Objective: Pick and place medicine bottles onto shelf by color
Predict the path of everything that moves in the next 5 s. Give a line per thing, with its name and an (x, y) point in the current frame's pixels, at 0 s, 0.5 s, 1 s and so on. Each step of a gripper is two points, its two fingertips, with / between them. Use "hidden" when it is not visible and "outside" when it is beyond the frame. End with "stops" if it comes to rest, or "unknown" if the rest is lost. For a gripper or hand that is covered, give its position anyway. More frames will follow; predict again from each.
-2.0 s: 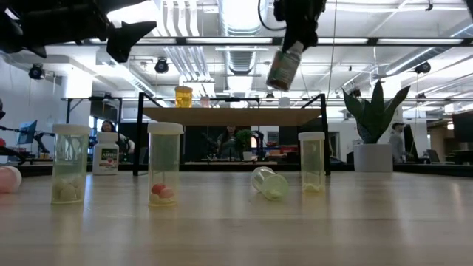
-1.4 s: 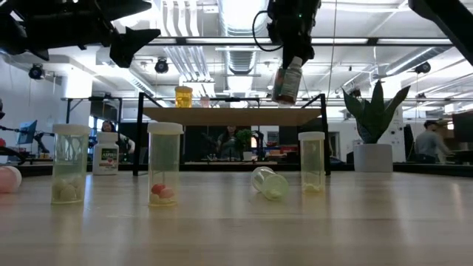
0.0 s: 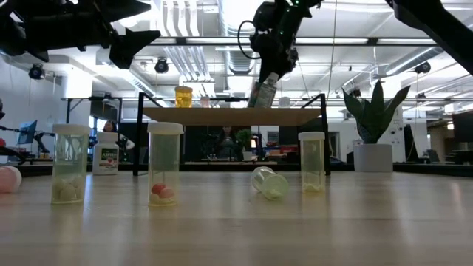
robot's left gripper: (158, 32)/(150, 10) (160, 36)/(152, 13) (160, 35)/(151, 12) (160, 38)/(151, 15) (160, 37)/(150, 14) (159, 37)/(149, 14) (159, 36)/(148, 12) (154, 19)/outside (135, 79)/(144, 74) (99, 98)/(114, 97) (96, 125)/(113, 127)
robot's right gripper: (263, 82)/(269, 88) (263, 84)/(270, 89) (260, 83)/(267, 88) (259, 83)/(264, 86) (253, 81)/(259, 84) (248, 87)/(254, 90) (247, 83)/(256, 87) (252, 60)/(261, 67) (261, 9)/(266, 20) outside outside/(281, 5)

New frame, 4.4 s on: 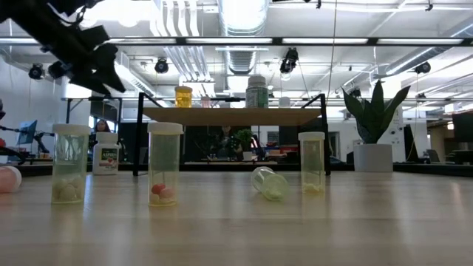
white aspirin bottle: (106, 154) (107, 154) (107, 154) (110, 141) (115, 111) (119, 80) (134, 58) (160, 39) (196, 34) (218, 53) (228, 76)
robot's left gripper: (107, 92)/(120, 90) (97, 124)/(114, 125) (97, 141)/(115, 142) (105, 142)/(116, 143) (104, 120)/(115, 121) (103, 81)/(113, 79) (134, 52)/(141, 45) (154, 33)/(160, 27) (194, 25)/(200, 21) (221, 42)/(227, 38) (222, 67)/(230, 65)
robot's right gripper: outside/(273, 1) outside/(279, 2) outside/(285, 12) outside/(285, 13) outside/(285, 15) (286, 0)/(286, 17) (287, 4)/(287, 20) stops

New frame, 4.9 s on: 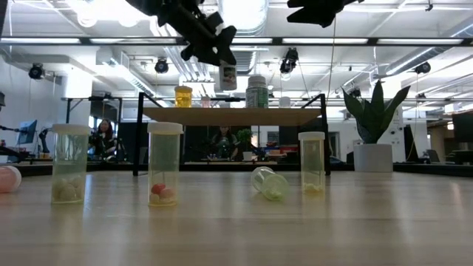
white aspirin bottle: (228, 74) (227, 84) (226, 90) (228, 88) (231, 94) (230, 98) stops
robot's left gripper: (222, 65)/(230, 63) (220, 76)/(229, 74) (220, 82)/(228, 80) (222, 77)/(230, 74) (226, 85)/(234, 83) (224, 92)/(232, 90) (223, 94)/(232, 92) (223, 93)/(233, 90) (222, 81)/(232, 78) (216, 57)/(226, 52) (203, 7)/outside
robot's right gripper: (288, 4)/(287, 19) (288, 4)/(287, 19) (287, 1)/(286, 16) outside/(286, 15) outside/(286, 15) (287, 1)/(286, 16) (287, 1)/(286, 16) outside/(286, 15) outside/(286, 15) outside/(286, 14) outside/(285, 4)

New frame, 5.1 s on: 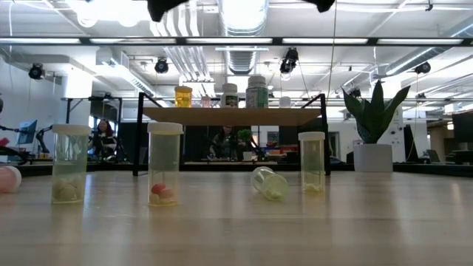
translucent yellow pill vial with white cap: (312, 163) (312, 163) (312, 163) (312, 163) (312, 163) (311, 163) (308, 163) (300, 157) (291, 149) (273, 95) (279, 64)
robot's left gripper: outside (160, 17)/outside (163, 28)/(157, 11) (164, 27)/(158, 10) (165, 29)/(160, 11) (167, 33)/(162, 16) stops
robot's right gripper: outside outside/(294, 5) (326, 37)/(311, 68) (320, 104)/(302, 124) (319, 157)/(303, 168) (315, 167)/(306, 172) (312, 166)/(306, 170) (303, 157)/(298, 160) (294, 149)/(290, 153) (273, 97)/(272, 101) (276, 66)/(277, 70)

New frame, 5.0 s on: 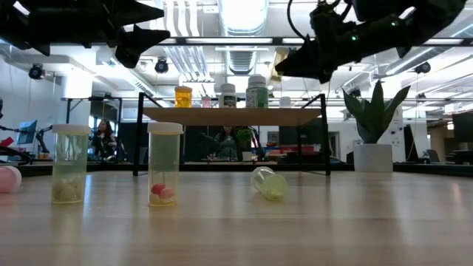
translucent yellow pill vial with white cap: (279, 64) (276, 62) (278, 66) (278, 77) (280, 93) (281, 99) (279, 104) stops
robot's right gripper: (276, 66)/(277, 70) (267, 60)/(270, 63) (277, 70)/(282, 71) (275, 78)/(280, 80) (275, 88)/(281, 90) (276, 94)/(283, 95) (277, 101)/(284, 102) (276, 101)/(283, 102) (271, 98)/(283, 102) (274, 94)/(289, 99) (278, 80)/(293, 87)

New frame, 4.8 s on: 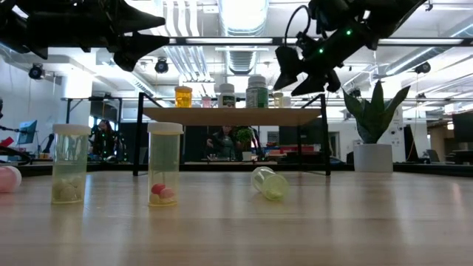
robot's left gripper: (167, 38)/(163, 23) (166, 37)/(162, 20) (163, 28)/(155, 10) (163, 22)/(155, 3) (164, 20)/outside (156, 30)/(146, 10) (142, 40)/(133, 23) (142, 47)/(135, 30) (146, 48)/(138, 29) (128, 56)/(121, 35) (122, 57)/(113, 32)
robot's right gripper: (275, 88)/(290, 94) (282, 66)/(296, 74) (281, 52)/(290, 60) (276, 32)/(280, 45) (277, 32)/(279, 46) (277, 33)/(279, 47) (273, 27)/(275, 41) (271, 35)/(274, 48) (272, 35)/(273, 49) (273, 22)/(271, 40) (270, 26)/(268, 44)

